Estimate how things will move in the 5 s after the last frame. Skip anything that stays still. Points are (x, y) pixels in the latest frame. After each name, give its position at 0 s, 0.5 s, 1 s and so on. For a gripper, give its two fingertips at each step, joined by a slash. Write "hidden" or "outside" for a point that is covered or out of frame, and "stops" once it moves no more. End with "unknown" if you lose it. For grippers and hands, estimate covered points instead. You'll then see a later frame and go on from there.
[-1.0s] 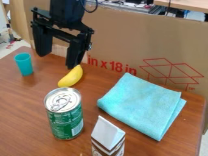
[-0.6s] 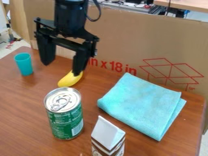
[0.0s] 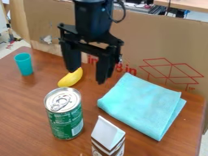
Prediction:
white and brown milk carton: (108, 141) (108, 141) (108, 141) (108, 141) (108, 141) (108, 141) (110, 137) (111, 122) (92, 78) (45, 52) (21, 52)
black robot gripper: (74, 70)/(101, 82) (92, 87)/(118, 103) (94, 101)/(122, 122) (85, 113)/(109, 137) (89, 120)/(111, 144) (90, 126)/(111, 150) (90, 123)/(110, 145) (90, 108)/(109, 127) (68, 64)/(88, 77) (19, 40)/(37, 50) (0, 41)/(10, 51)

